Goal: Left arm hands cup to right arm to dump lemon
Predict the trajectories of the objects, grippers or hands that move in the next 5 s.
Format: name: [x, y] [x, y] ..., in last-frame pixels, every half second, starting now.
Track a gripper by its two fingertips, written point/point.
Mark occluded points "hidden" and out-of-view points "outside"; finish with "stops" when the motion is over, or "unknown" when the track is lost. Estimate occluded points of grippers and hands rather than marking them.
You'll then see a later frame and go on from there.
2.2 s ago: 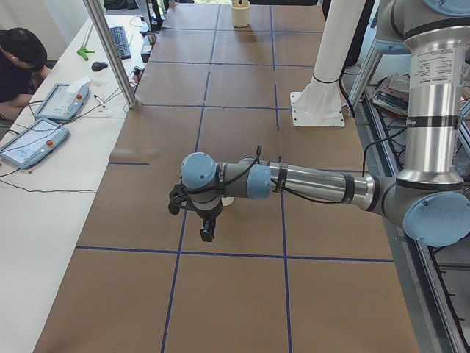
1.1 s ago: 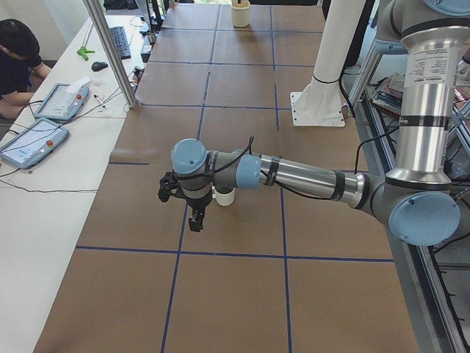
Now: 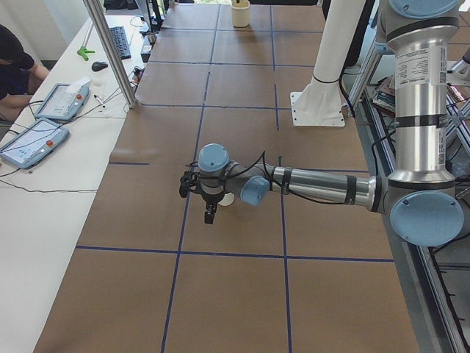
white mug: [224, 194] [224, 194] [223, 194] [221, 192] [218, 189] [210, 167] [203, 144] [202, 126] [207, 112] [210, 99] [212, 90]
robot's left gripper: [211, 220]/[215, 198] [218, 209]/[220, 190] [222, 207]/[224, 189] [222, 199]/[223, 195] [216, 193]/[216, 192] [199, 169]/[199, 168] [200, 141]/[200, 140] [209, 120]/[209, 119] [213, 109]/[213, 108] [215, 97]/[214, 97] [215, 87]/[215, 86]
robot's right gripper: [238, 4]/outside [238, 4]/outside [238, 4]/outside [238, 4]/outside [237, 4]/outside [231, 5]/outside [220, 17]/[213, 11] [219, 37]/[209, 33] [218, 57]/[207, 52] [219, 75]/[209, 68] [223, 83]/[213, 74]

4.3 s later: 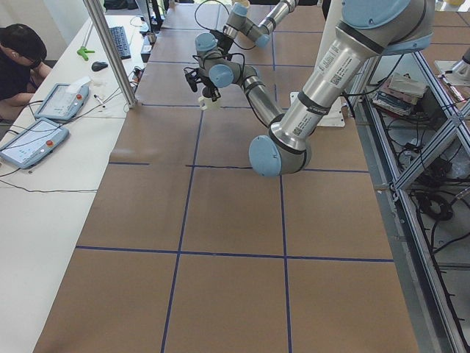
white mug: [210, 101] [211, 93] [213, 86] [215, 83] [217, 81] [217, 81] [217, 81] [217, 81] [214, 76] [211, 71] [210, 60]
robot's left gripper: [214, 101]/[214, 101] [215, 89]/[215, 88] [218, 85]/[218, 85] [224, 84]/[223, 84] [225, 82]/[224, 81] [225, 81]/[224, 80] [225, 80]/[224, 80] [227, 82]/[223, 75] [223, 85]/[215, 71] [212, 120]/[207, 104] [192, 156]/[196, 141]
robot's right gripper: [218, 71]/[208, 64] [222, 81]/[212, 73] [225, 84]/[215, 75] [226, 85]/[215, 76] [226, 85]/[216, 76] [226, 85]/[216, 76] [226, 85]/[216, 76] [226, 83]/[217, 76] [226, 84]/[217, 76] [221, 80]/[213, 72] [211, 64]/[206, 58]

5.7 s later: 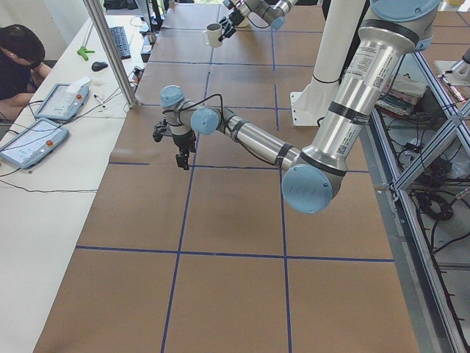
white mug: [214, 35] [222, 24] [231, 13] [236, 7] hidden hidden hidden hidden hidden hidden hidden
robot's right gripper: [223, 33]/[219, 28] [230, 21]/[226, 17] [233, 11]/[230, 8] [242, 8]/[239, 9] outside/[241, 5] outside/[240, 1] outside outside outside outside outside

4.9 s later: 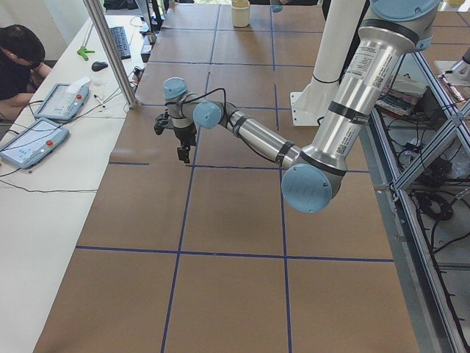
white mug: hidden hidden hidden hidden hidden hidden hidden hidden hidden [209, 1] [200, 13]
robot's left gripper: [188, 163]/[194, 147] [188, 163]/[194, 147] [188, 163]/[194, 147] [188, 163]/[194, 147] [188, 164]/[194, 148] [188, 164]/[194, 148] [189, 164]/[195, 148] [189, 164]/[195, 148] [189, 164]/[195, 148] [189, 163]/[195, 147] [190, 149]/[194, 133]
robot's right gripper: outside outside outside outside outside outside outside outside outside outside [199, 15]/[196, 10]

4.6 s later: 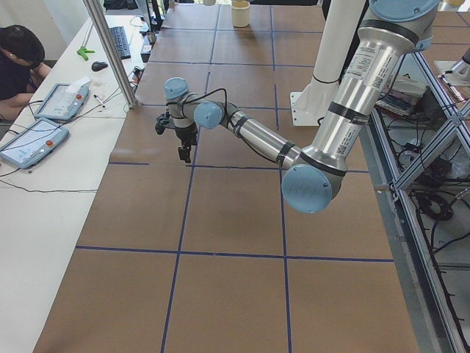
white mug: [209, 1] [197, 16] [196, 37] [201, 57] [206, 74] [206, 80] [205, 83] stops
robot's left gripper: [188, 161]/[194, 145] [192, 143]/[194, 127] [196, 121]/[196, 106] [196, 110]/[195, 95] [200, 99]/[197, 84] [208, 91]/[205, 77] [210, 86]/[206, 73] [209, 88]/[206, 75] [210, 91]/[207, 77] [211, 90]/[209, 81] [212, 90]/[211, 85]
robot's right gripper: [210, 1]/outside [198, 19]/[194, 14] [198, 40]/[195, 34] [208, 66]/[203, 58] [211, 82]/[206, 71] [210, 86]/[205, 74] stops

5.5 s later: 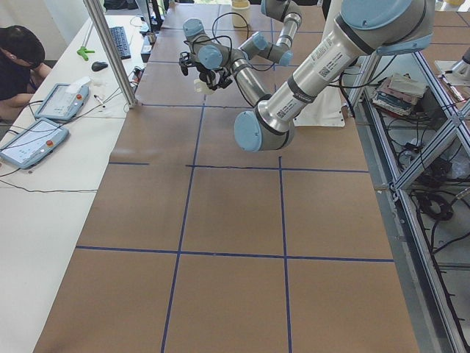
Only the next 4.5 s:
white mug: [206, 85] [205, 86] [205, 87] [205, 88] [195, 90] [184, 93] [177, 115] [188, 149] [201, 174] [213, 195]
robot's left gripper: [211, 89]/[211, 87] [211, 88]/[211, 87] [211, 88]/[211, 87] [209, 90]/[209, 89] [203, 91]/[203, 90] [190, 94]/[189, 94] [179, 118]/[178, 117] [184, 150]/[184, 149] [208, 186]/[208, 185] [214, 202]/[214, 201]
robot's right gripper: [211, 88]/[206, 77] [212, 88]/[206, 76] [213, 88]/[206, 76] [213, 89]/[206, 76] [214, 90]/[208, 77] [215, 89]/[209, 77] [209, 84]/[202, 73] [200, 67]/[196, 57] [201, 46]/[199, 38] [205, 37]/[202, 30]

